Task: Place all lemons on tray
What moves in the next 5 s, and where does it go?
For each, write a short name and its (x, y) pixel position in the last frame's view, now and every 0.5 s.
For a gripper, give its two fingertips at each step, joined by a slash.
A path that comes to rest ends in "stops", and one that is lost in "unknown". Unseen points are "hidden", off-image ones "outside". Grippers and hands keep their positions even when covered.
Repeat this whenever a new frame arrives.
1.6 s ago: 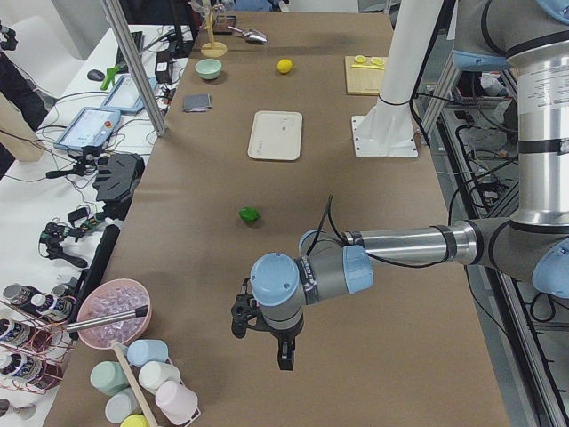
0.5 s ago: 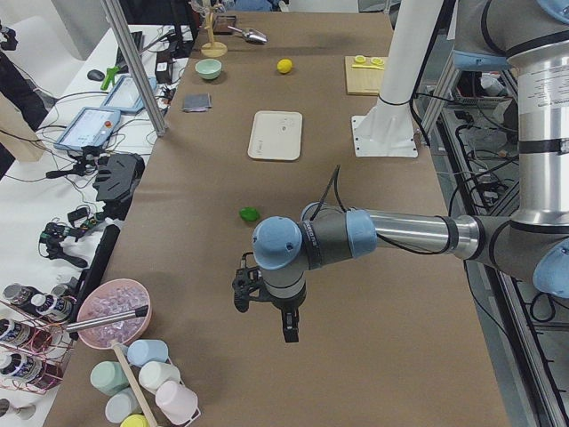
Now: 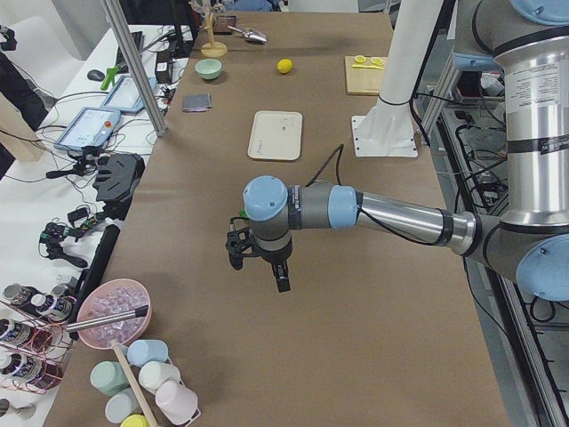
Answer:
green lime: (249, 214) (249, 214) (249, 214) (249, 214) (249, 214) (249, 214) (249, 214) (248, 210) (247, 203) (247, 190) (247, 171)
robot's left gripper: (284, 287)/(278, 257) (274, 243)/(266, 219) (268, 223)/(260, 202) (261, 207)/(253, 188) (258, 212)/(254, 194) (253, 217)/(252, 200) (252, 219)/(252, 204) (252, 216)/(252, 208) (249, 210)/(249, 202) (251, 194)/(251, 186) (251, 174)/(251, 166)
robot's right gripper: (287, 4)/outside (286, 11)/(286, 3) (286, 22)/(285, 15) (285, 36)/(281, 28) (285, 49)/(280, 41) (288, 63)/(279, 54) (288, 65)/(278, 58) (286, 66)/(276, 58) (286, 68)/(275, 60) (286, 68)/(279, 63) (281, 62)/(275, 57)

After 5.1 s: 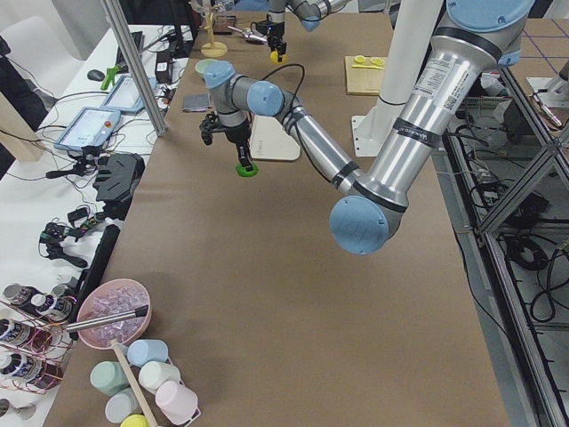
green lime: (247, 169) (245, 155) (245, 146) (248, 140) (252, 135) (256, 132) (258, 129) (261, 129) (268, 131) (277, 132) (283, 134)
yellow lemon: (278, 56) (274, 64) (273, 76) (273, 90) (274, 100) (275, 105) (275, 111) stops
robot's left gripper: (251, 171)/(250, 163) (247, 156)/(246, 149) (250, 143)/(248, 137) (253, 138)/(250, 132) (255, 135)/(253, 129) (260, 132)/(258, 126) (263, 129)/(260, 124) (265, 130)/(262, 125) (273, 130)/(270, 125) (284, 127)/(280, 123) (287, 129)/(281, 122)
robot's right gripper: (280, 61)/(274, 57) (276, 70)/(268, 66) (276, 81)/(266, 78) (276, 95)/(265, 91) (279, 106)/(268, 101) (279, 109)/(268, 104) (279, 108)/(264, 101) (269, 95)/(256, 89) (263, 77)/(254, 69) (271, 61)/(265, 52) (278, 48)/(275, 39)

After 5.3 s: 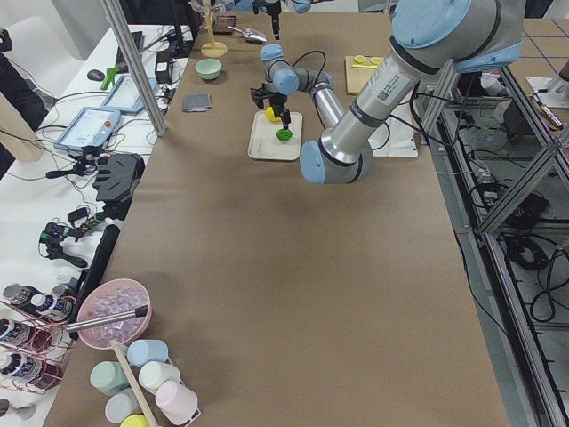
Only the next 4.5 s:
robot's left gripper: (286, 130)/(278, 119) (267, 157)/(263, 143) (236, 188)/(235, 170) (225, 225)/(229, 201) (255, 269)/(257, 241) (284, 308)/(285, 276) (298, 331)/(298, 298) stops
robot's right gripper: (278, 39)/(278, 30) (278, 28)/(280, 20) (278, 21)/(281, 14) (281, 16)/(283, 8) stops

